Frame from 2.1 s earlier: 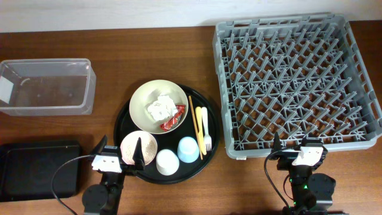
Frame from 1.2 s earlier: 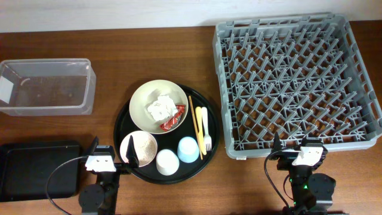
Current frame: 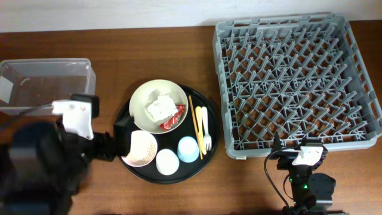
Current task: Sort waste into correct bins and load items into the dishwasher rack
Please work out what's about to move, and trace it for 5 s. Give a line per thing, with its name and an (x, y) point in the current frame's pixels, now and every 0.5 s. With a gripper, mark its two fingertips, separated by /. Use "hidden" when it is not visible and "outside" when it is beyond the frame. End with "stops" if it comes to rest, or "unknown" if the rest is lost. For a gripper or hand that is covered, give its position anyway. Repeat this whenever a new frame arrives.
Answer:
crumpled white napkin: (162, 108) (162, 108) (161, 109) (147, 98) (71, 73) (41, 80) (49, 93) (52, 98) stops
red wrapper: (173, 118) (173, 118) (173, 118) (173, 118) (173, 118) (173, 118) (173, 118) (172, 118) (171, 118) (171, 119) (122, 106)
left gripper: (129, 116)/(127, 153) (144, 91)/(155, 98) (152, 103)/(168, 101) (144, 96)/(154, 95) (68, 70)/(76, 69) (34, 75)/(44, 72) (39, 85)/(51, 79) (69, 97)/(82, 92) (117, 110)/(128, 109) (165, 124)/(175, 125) (118, 109)/(126, 108)

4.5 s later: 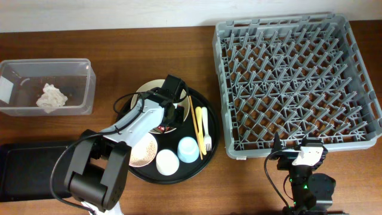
red wrapper: (171, 119) (122, 106) (74, 93) (67, 91) (71, 90) (74, 90) stops
left gripper: (165, 124)/(175, 125) (118, 109)/(126, 108) (70, 94)/(77, 92) (81, 107)/(91, 104) (107, 127)/(121, 124) (128, 145)/(146, 141) (131, 141)/(147, 140) (136, 138)/(150, 138) (144, 139)/(154, 141) (148, 145)/(157, 148) (148, 145)/(156, 149)

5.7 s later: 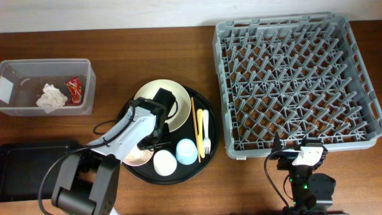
small pink bowl: (136, 148) (83, 147) (45, 149) (32, 153) (36, 149) (40, 149) (43, 141) (111, 137) (136, 144) stops
rice grains: (137, 149) (84, 149) (48, 154) (41, 167) (49, 171) (48, 171) stops
left gripper: (147, 146)/(153, 150) (93, 141)/(99, 144) (52, 141)/(58, 140) (29, 146)/(35, 142) (35, 149)/(41, 146) (39, 152)/(45, 150) (38, 139)/(44, 136) (121, 137)/(127, 139) (147, 144)/(154, 147) (102, 132)/(112, 130) (67, 122)/(79, 117)

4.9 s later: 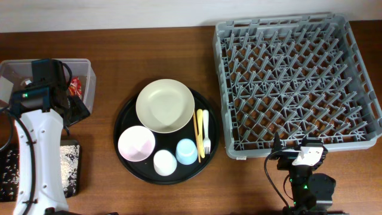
large cream bowl: (165, 106) (165, 106) (165, 106) (165, 106) (165, 106) (165, 106) (160, 99) (334, 45) (331, 37) (301, 48) (276, 61)
right gripper: (276, 133)/(310, 134) (289, 115)/(325, 112) (218, 91)/(232, 83) (182, 98)/(199, 94) (185, 105)/(197, 100) (189, 105)/(195, 103) (185, 96)/(192, 93) (357, 62)/(363, 59) (339, 35)/(344, 29) (302, 43)/(308, 37) (244, 64)/(256, 59)

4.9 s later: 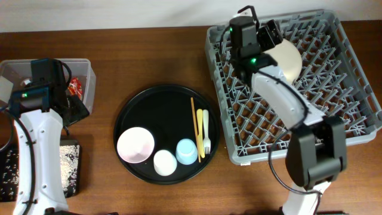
small pink bowl: (135, 145) (135, 145) (136, 147) (137, 148) hidden hidden (352, 67) (352, 71) (341, 74) (321, 76) (321, 76)
right gripper: (270, 48)/(282, 40) (140, 128)/(151, 135) (143, 132)/(152, 137) (146, 136)/(153, 139) outside outside (352, 66)/(359, 63) (353, 69)/(360, 66) (338, 68)/(346, 65) (312, 64)/(321, 62) (319, 79)/(328, 85)

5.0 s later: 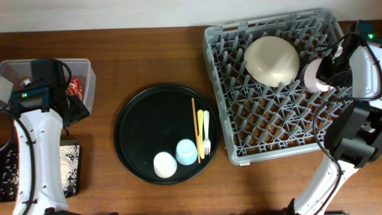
small pink bowl: (321, 76) (321, 76) (320, 80) hidden (320, 80) (322, 80) (329, 81) (333, 82) stops
large cream bowl: (272, 62) (272, 62) (273, 60) hidden (273, 60) (275, 60) (282, 60) (286, 60) stops
grey dishwasher rack: (289, 86) (289, 86) (291, 86) (291, 86) (291, 86) (292, 86) (299, 86) (303, 86) stops
right gripper: (319, 79)/(328, 85) outside outside (230, 109)/(230, 88) (210, 96)/(222, 93) (213, 95)/(220, 93) (219, 93)/(226, 91) (222, 83)/(233, 81) (197, 116)/(214, 109) (179, 146)/(199, 136) (176, 154)/(196, 143)

